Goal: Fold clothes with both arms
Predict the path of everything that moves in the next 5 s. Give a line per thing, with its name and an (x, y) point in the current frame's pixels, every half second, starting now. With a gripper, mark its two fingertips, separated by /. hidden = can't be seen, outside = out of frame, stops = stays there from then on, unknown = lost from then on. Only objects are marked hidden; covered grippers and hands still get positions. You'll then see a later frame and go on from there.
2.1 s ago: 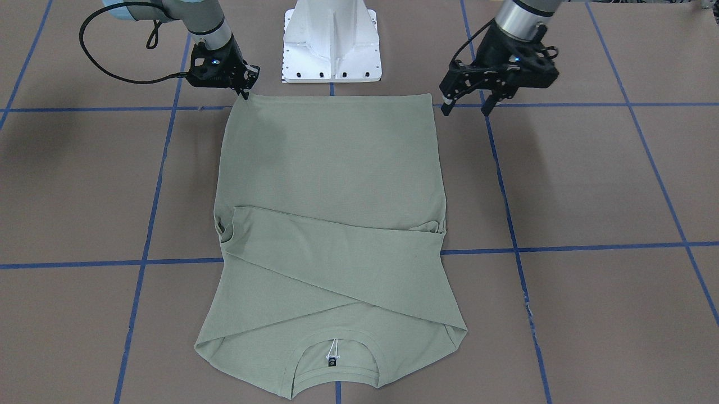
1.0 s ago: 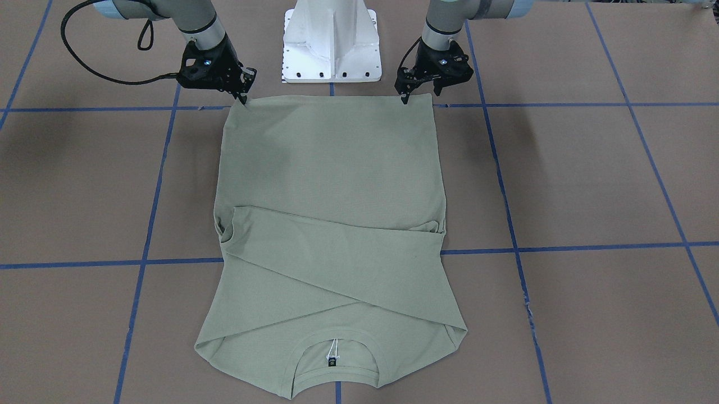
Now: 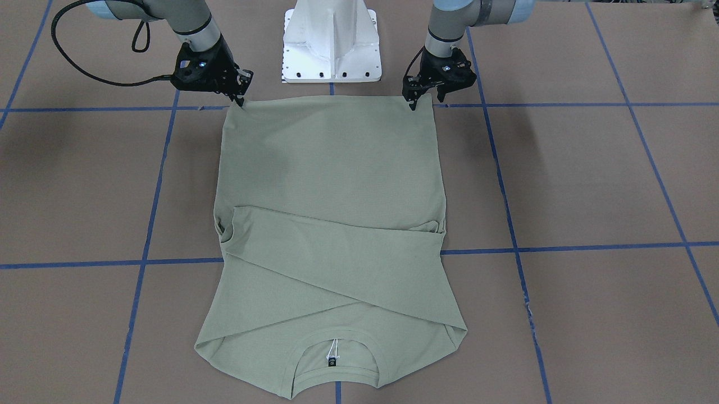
sage green T-shirt: (331, 242) (331, 243) (331, 243) (331, 244) (331, 244) (331, 239) (331, 234) (325, 177) (322, 158) (323, 172) (325, 192)
robot's left gripper: (437, 101)/(412, 108) (436, 102)/(413, 108) (432, 102)/(414, 107) (426, 103)/(418, 105) (421, 102)/(420, 102) (431, 88)/(430, 89) (425, 64)/(424, 64) (414, 19)/(413, 19) outside (417, 36)/(416, 36) (437, 102)/(436, 102)
robot's right gripper: (241, 105)/(239, 105) (241, 105)/(239, 105) (240, 105)/(238, 105) (238, 106)/(236, 106) (237, 106)/(235, 106) (229, 102)/(227, 102) (217, 73)/(215, 73) (208, 30)/(206, 30) (208, 13)/(206, 13) (216, 68)/(213, 68) (213, 128)/(211, 128)

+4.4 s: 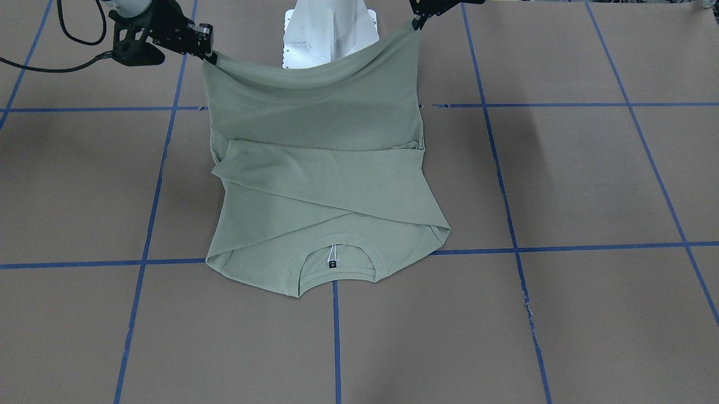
sage green T-shirt: (322, 169) (324, 190) (326, 205) stops
robot's left gripper: (415, 29)/(414, 28) (434, 96)/(433, 96) (446, 132)/(445, 132) (457, 172)/(456, 172) (462, 195)/(461, 195) (454, 208)/(453, 208) (448, 218)/(447, 218) (465, 221)/(451, 227) (475, 212)/(439, 224) (471, 206)/(434, 217) (470, 205)/(434, 215)
robot's right gripper: (215, 61)/(213, 61) (214, 121)/(211, 121) (204, 171)/(202, 171) (203, 207)/(200, 207) (205, 231)/(203, 231) (208, 246)/(206, 246) (219, 247)/(216, 246) (226, 249)/(208, 245) (226, 223)/(190, 217) (226, 173)/(191, 170) (227, 166)/(193, 164)

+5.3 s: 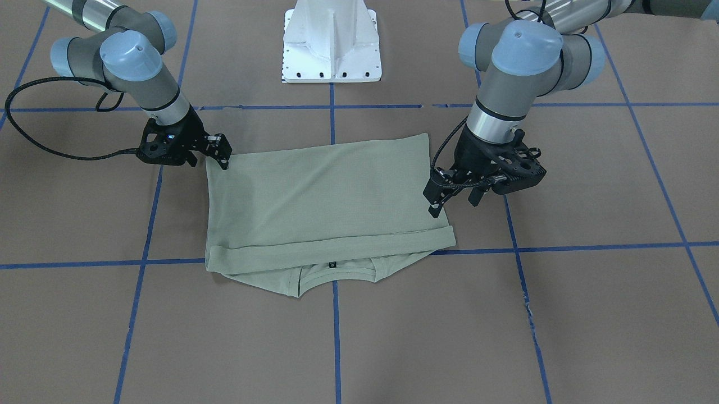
sage green T-shirt: (326, 210) (309, 202) (293, 193) (269, 176) (252, 151) (248, 144) stops
robot's left gripper: (471, 204)/(435, 214) (470, 204)/(434, 214) (470, 203)/(433, 213) (469, 200)/(432, 209) (469, 199)/(432, 207) (465, 193)/(428, 200) (419, 155)/(384, 160) (375, 116)/(343, 120) (370, 118)/(339, 124) (370, 124)/(342, 130) (372, 131)/(347, 136)
robot's right gripper: (224, 168)/(200, 166) (214, 166)/(214, 166) (192, 151)/(192, 150) (178, 103)/(177, 103) (184, 53)/(183, 53) (203, 49)/(179, 48) (209, 77)/(176, 76) (207, 104)/(174, 104) (204, 107)/(170, 107) stops

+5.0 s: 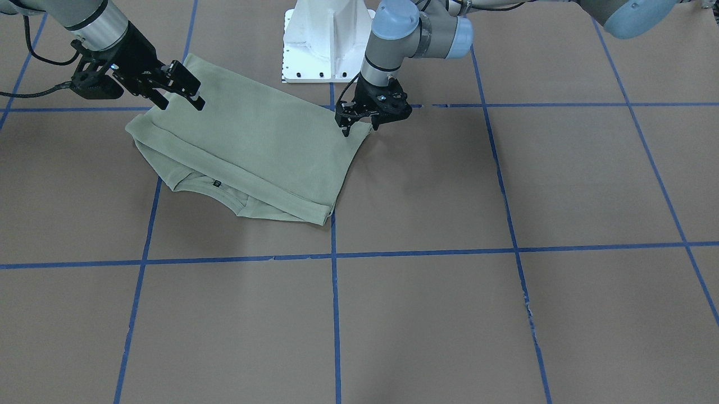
sage green T-shirt: (248, 144) (248, 144) (252, 146) (264, 154) (279, 167) (302, 192) (325, 216) (331, 230) (336, 244) stops
robot's left gripper: (372, 131)/(347, 136) (366, 134)/(356, 137) (361, 133)/(360, 133) (371, 146)/(370, 147) (399, 185)/(398, 185) (415, 232)/(414, 232) (425, 283)/(425, 283) (412, 327)/(411, 328) (410, 344)/(408, 345) (433, 342)/(394, 352) (457, 300)/(416, 307)
robot's right gripper: (201, 109)/(167, 108) (199, 110)/(166, 109) (197, 110)/(164, 109) (194, 113)/(161, 112) (194, 113)/(161, 113) (193, 114)/(160, 114) (193, 114)/(160, 114) (192, 115)/(159, 114) (193, 114)/(159, 114) (193, 117)/(160, 116) (200, 131)/(163, 130)

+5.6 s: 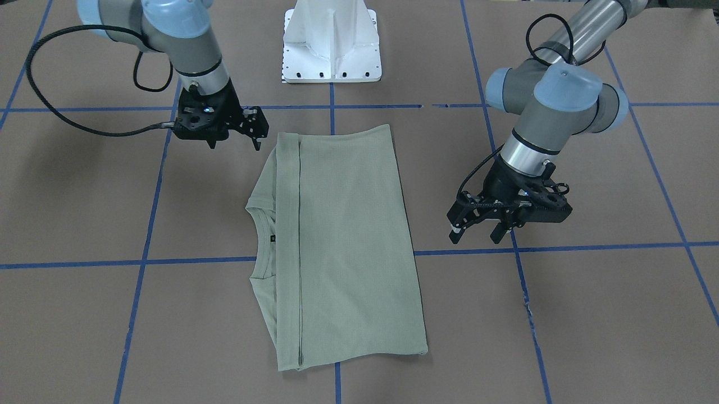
robot's left gripper: (491, 243)/(453, 243) (506, 216)/(468, 212) (507, 214)/(469, 210) (505, 214)/(467, 210) (504, 215)/(466, 211) (500, 213)/(463, 209) (497, 211)/(460, 206) (488, 208)/(451, 204) (484, 207)/(447, 201) stops
robot's right gripper: (256, 148)/(215, 146) (294, 155)/(255, 157) (308, 151)/(271, 154) (304, 153)/(268, 155) (300, 151)/(263, 154) (297, 150)/(262, 152) (290, 148)/(254, 150) (268, 149)/(231, 152) (241, 147)/(202, 151) (269, 159)/(229, 165) (296, 177)/(257, 184)

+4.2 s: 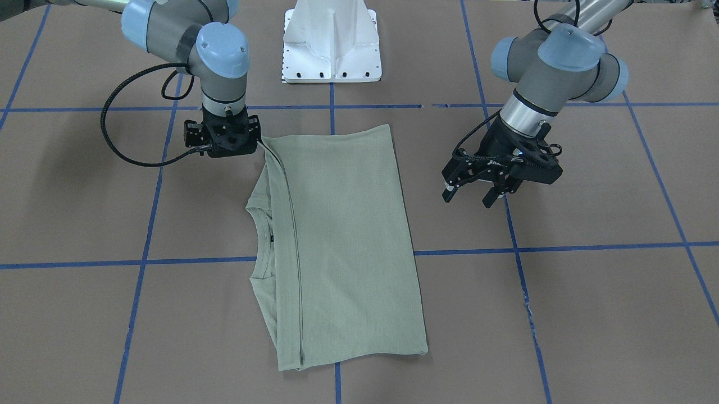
robot's right gripper: (244, 148)/(204, 153) (284, 166)/(244, 173) (296, 176)/(259, 184) (292, 177)/(255, 183) (287, 177)/(250, 183) (285, 177)/(249, 183) (282, 176)/(245, 182) (274, 181)/(236, 186) (253, 187)/(214, 191) (235, 189)/(193, 193) (264, 204)/(219, 209)

